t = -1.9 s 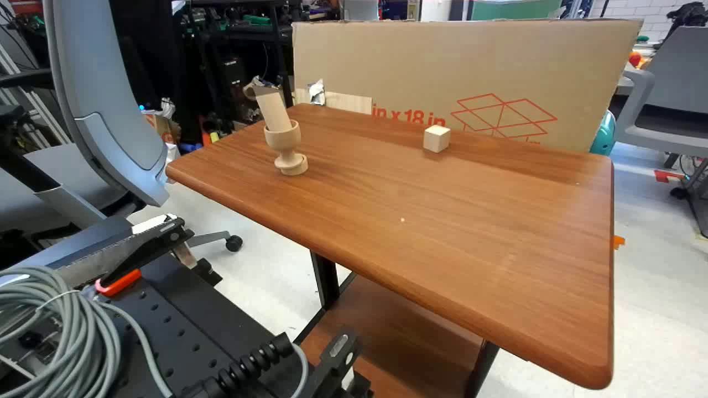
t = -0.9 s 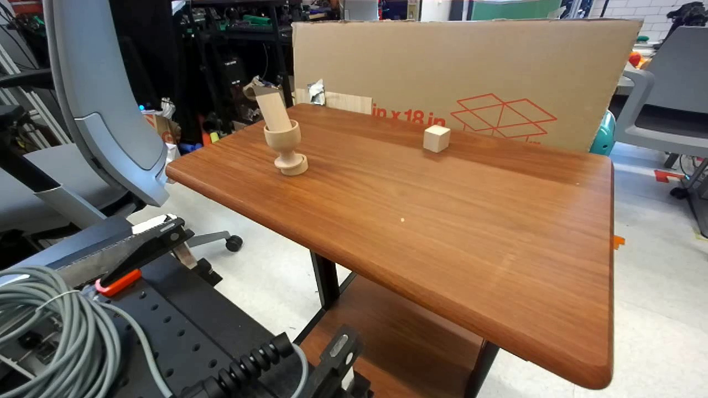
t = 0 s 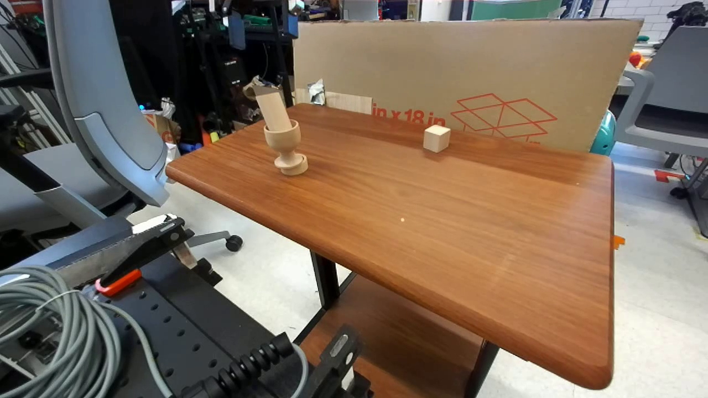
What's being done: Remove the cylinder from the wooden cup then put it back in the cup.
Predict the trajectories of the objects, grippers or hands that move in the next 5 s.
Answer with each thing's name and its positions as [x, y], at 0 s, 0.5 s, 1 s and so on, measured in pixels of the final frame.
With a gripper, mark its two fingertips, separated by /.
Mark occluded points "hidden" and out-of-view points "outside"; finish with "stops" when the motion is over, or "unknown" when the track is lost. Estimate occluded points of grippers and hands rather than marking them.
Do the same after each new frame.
wooden cylinder: [275, 114] [275, 114] [275, 114] [275, 114] [273, 115] [273, 115] [269, 94] [303, 36] [364, 48] [375, 107] [375, 132]
gripper: [291, 35]/[242, 45] [294, 58]/[246, 67] [299, 75]/[251, 83] [300, 97]/[252, 106] [285, 112]/[262, 116] [284, 113]/[266, 116] [281, 96]/[264, 100] [301, 26]/[283, 33] [387, 35]/[367, 41] [380, 112]/[364, 112] [384, 132]/[369, 131]

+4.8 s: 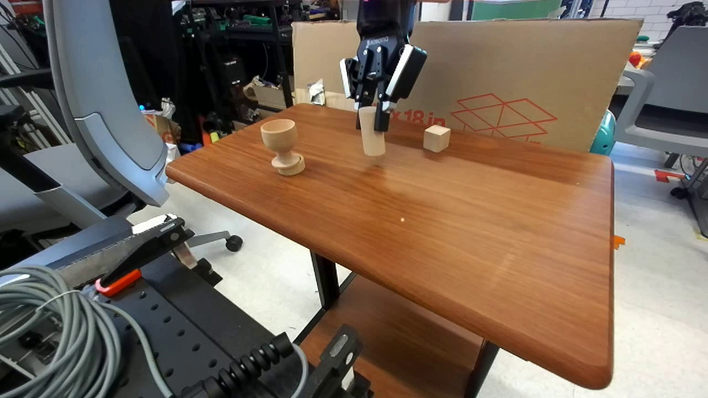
wooden cylinder: [372, 132] [379, 132] [381, 136] [381, 137] [381, 137] [381, 137] [381, 137] [381, 137] [381, 137] [385, 137] [386, 134]
gripper: [380, 131]/[364, 130] [387, 132]/[372, 130] [388, 137]/[373, 135] [398, 124]/[364, 121] [394, 51]/[349, 51] outside [386, 54]/[338, 50] [395, 112]/[350, 106] [405, 123]/[360, 121] [395, 133]/[368, 133] [389, 132]/[372, 132]

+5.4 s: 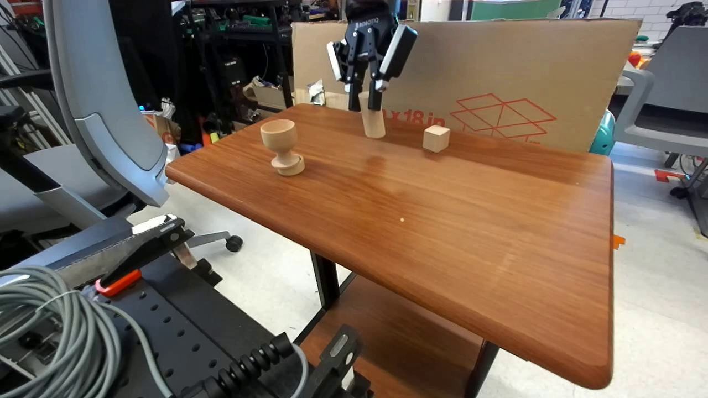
wooden cylinder: [372, 115] [320, 68] [289, 63] [277, 77] [270, 94] [270, 98] [271, 101] [272, 103] [273, 106] [272, 109] [271, 115]
gripper: [374, 109]/[357, 110] [320, 56]/[303, 59] [285, 49]/[268, 52] [276, 72]/[260, 75] [266, 85]/[252, 89] [263, 88]/[250, 92] [266, 91]/[254, 94] [266, 93]/[254, 96] [265, 97]/[254, 100] [264, 99]/[253, 102] [270, 90]/[245, 98]

